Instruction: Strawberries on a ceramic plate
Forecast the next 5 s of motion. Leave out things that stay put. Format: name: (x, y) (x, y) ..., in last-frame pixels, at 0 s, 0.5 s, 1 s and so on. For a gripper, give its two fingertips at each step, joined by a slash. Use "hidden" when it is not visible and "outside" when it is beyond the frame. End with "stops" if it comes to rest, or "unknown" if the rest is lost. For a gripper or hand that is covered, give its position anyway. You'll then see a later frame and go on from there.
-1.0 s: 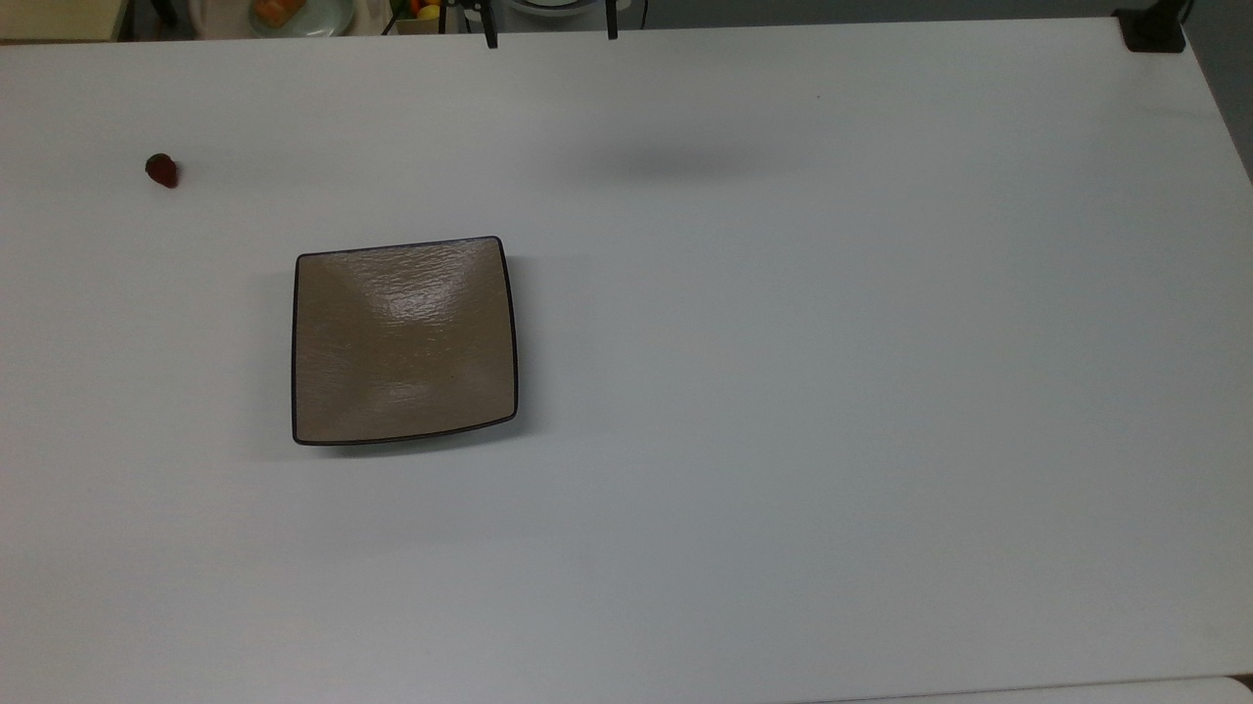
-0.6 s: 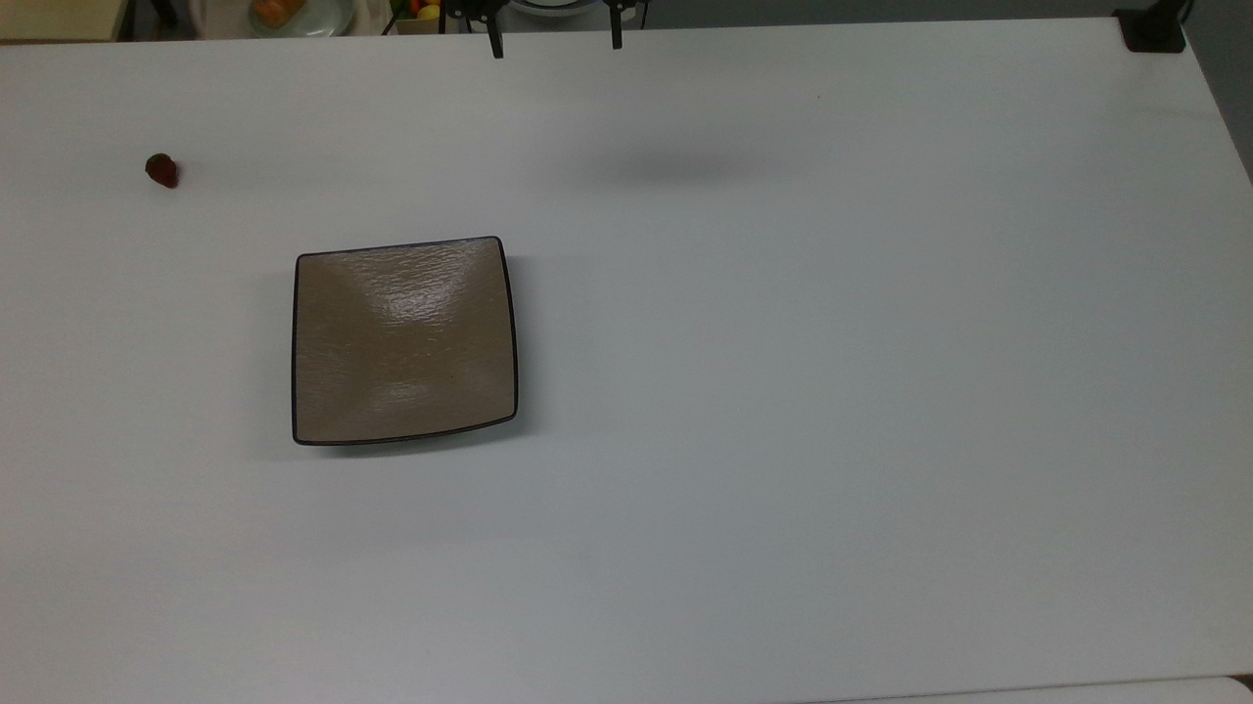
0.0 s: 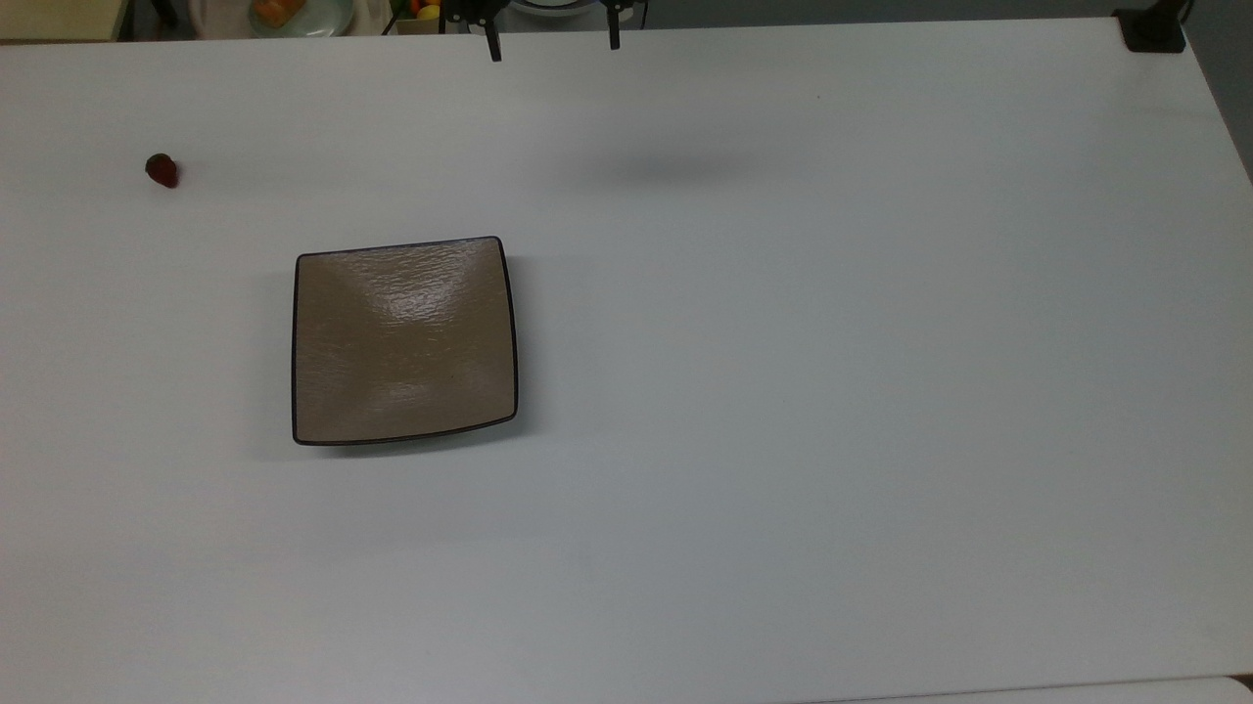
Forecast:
red strawberry: (161, 170) (161, 170) (161, 170) (161, 170) (161, 170) (161, 170) (161, 170) (159, 163) (155, 147) (155, 127) (226, 162)
black two-finger gripper: (495, 61)/(615, 49) (442, 68)/(558, 41) (302, 63)/(415, 23) (198, 99)/(302, 64) (138, 143)/(233, 115) (125, 172)/(214, 148) (130, 183)/(202, 161) (144, 175)/(188, 159) (141, 159)/(174, 147) (139, 139)/(178, 127) (209, 174)/(252, 164)

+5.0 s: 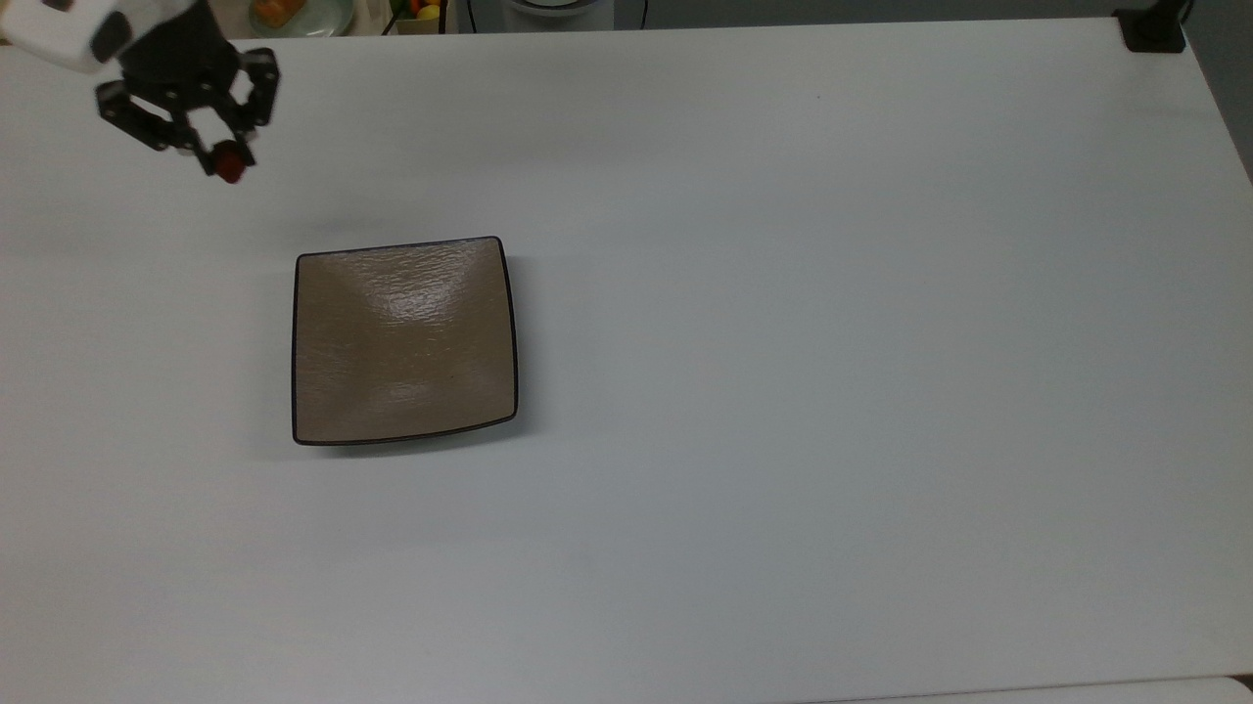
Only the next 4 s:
red strawberry: (227, 162) (307, 229) (364, 328) (411, 354) (436, 362) stops
black two-finger gripper: (210, 174)/(253, 164) (290, 241)/(331, 231) (346, 338)/(386, 330) (393, 362)/(431, 354) (358, 358)/(456, 338) (319, 208)/(429, 182) (348, 57)/(468, 36) (440, 24)/(561, 18) (474, 37)/(595, 35)

